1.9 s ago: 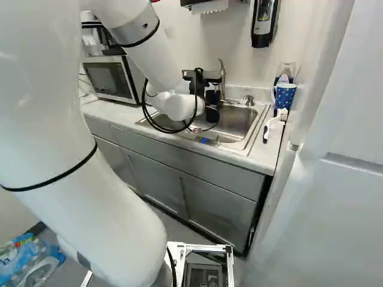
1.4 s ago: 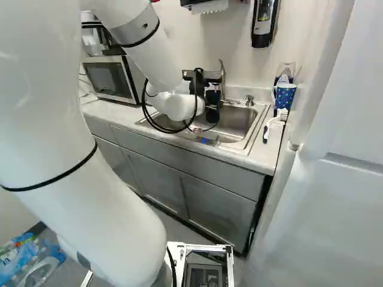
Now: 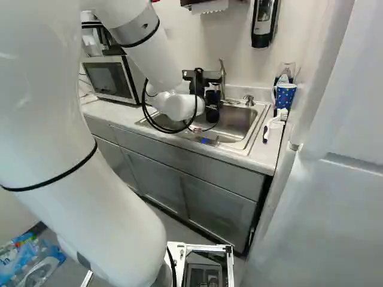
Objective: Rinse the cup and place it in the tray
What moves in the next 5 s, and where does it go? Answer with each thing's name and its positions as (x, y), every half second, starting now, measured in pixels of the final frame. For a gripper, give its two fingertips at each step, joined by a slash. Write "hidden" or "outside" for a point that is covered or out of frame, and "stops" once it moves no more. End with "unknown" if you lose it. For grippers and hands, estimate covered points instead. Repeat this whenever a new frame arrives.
dark blue plastic cup: (212, 106) (212, 106) (212, 106) (212, 106) (206, 105) (197, 101) (187, 94) (178, 87) (170, 81) stops
black robot gripper: (206, 102)/(221, 104) (206, 102)/(221, 104) (206, 102)/(221, 104) (206, 102)/(221, 104) (200, 101)/(215, 103) (191, 97)/(206, 99) (182, 90)/(197, 91) (172, 83)/(187, 84) (166, 77)/(180, 80) (165, 76)/(178, 83) (166, 75)/(176, 85)

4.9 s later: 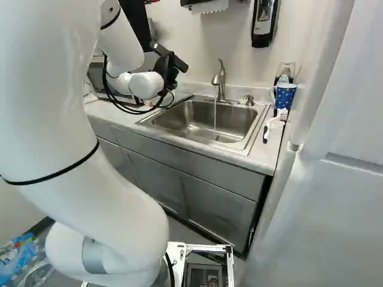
black robot gripper: (166, 75)/(177, 85) (167, 74)/(175, 86) (169, 74)/(174, 87) (171, 73)/(172, 87) stops

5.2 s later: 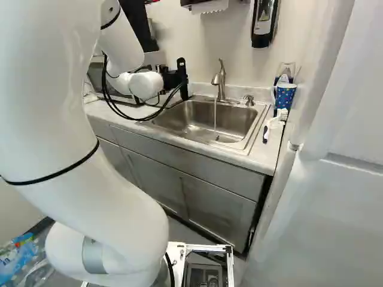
black robot gripper: (172, 73)/(171, 87) (170, 73)/(172, 87) (168, 74)/(174, 87) (166, 74)/(175, 85) (165, 75)/(177, 84) (164, 77)/(178, 81) (163, 78)/(178, 78) (163, 76)/(177, 77) (163, 75)/(177, 75) (162, 77)/(176, 78) (162, 80)/(176, 81)

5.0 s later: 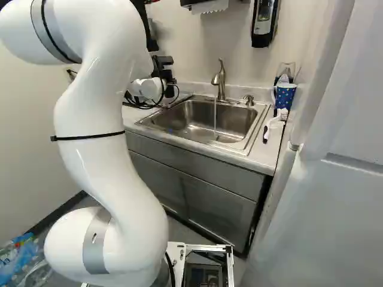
black robot gripper: (162, 80)/(176, 81) (163, 83)/(176, 84) (163, 86)/(177, 87) (161, 86)/(178, 87) (160, 84)/(179, 85) (158, 81)/(180, 82) (157, 76)/(180, 77) (156, 70)/(180, 71) (157, 64)/(181, 64) (159, 59)/(183, 60) (163, 57)/(187, 57)

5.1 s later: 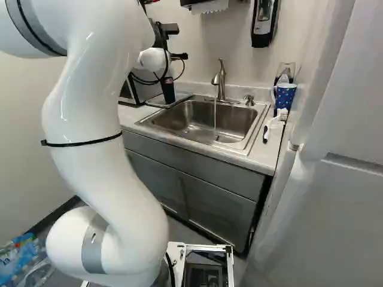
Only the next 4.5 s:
black robot gripper: (163, 56)/(187, 56) (168, 53)/(193, 53) (175, 51)/(199, 52) (182, 51)/(206, 51) (189, 50)/(212, 51) (197, 51)/(220, 52) (200, 52)/(223, 53) stops

